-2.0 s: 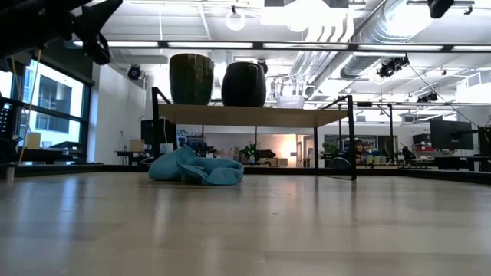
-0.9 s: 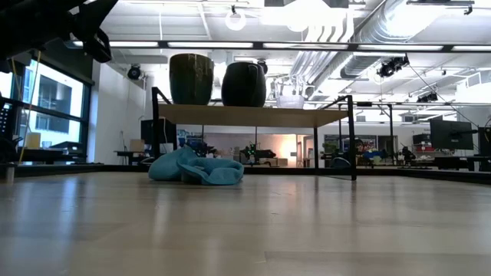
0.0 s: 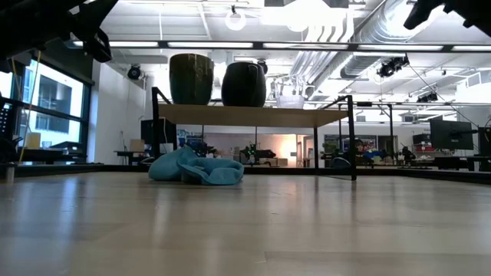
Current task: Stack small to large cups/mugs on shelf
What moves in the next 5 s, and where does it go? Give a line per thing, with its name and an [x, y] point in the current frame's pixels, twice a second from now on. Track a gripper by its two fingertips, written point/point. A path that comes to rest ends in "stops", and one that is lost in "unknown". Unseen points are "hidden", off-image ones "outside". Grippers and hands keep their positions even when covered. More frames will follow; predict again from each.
robot's left gripper: outside outside outside outside outside outside outside outside [108, 10]/[97, 1] [108, 18]/[97, 9] [108, 29]/[98, 20]
robot's right gripper: outside outside outside [397, 1]/[385, 14] outside/[387, 8] outside outside [400, 10]/[388, 22] [396, 45]/[385, 56] [396, 55]/[385, 66] [395, 55]/[384, 66]

